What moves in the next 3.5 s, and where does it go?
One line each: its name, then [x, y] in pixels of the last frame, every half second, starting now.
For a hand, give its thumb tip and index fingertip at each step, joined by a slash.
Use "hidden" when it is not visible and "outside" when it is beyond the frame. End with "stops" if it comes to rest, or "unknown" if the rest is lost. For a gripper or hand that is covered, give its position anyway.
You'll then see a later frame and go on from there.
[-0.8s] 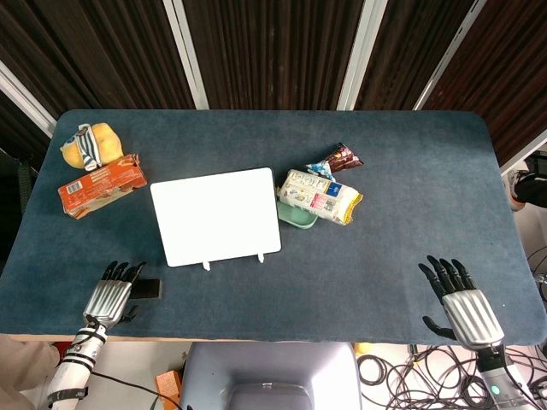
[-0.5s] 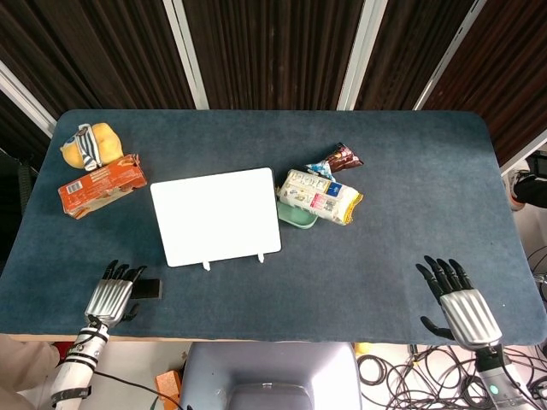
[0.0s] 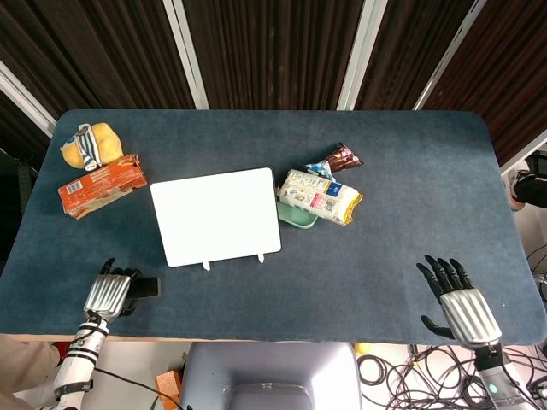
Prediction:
black rectangular eraser: [139, 288] [148, 254] [174, 224] [186, 211] [189, 212] [192, 214] stops
left robot hand: [135, 301]/[140, 272] [149, 266]/[144, 240] [174, 236]/[170, 211] [185, 223]/[183, 199] [189, 223]/[186, 199] [195, 226]/[188, 198] [202, 231]/[188, 193] [203, 235]/[186, 191]

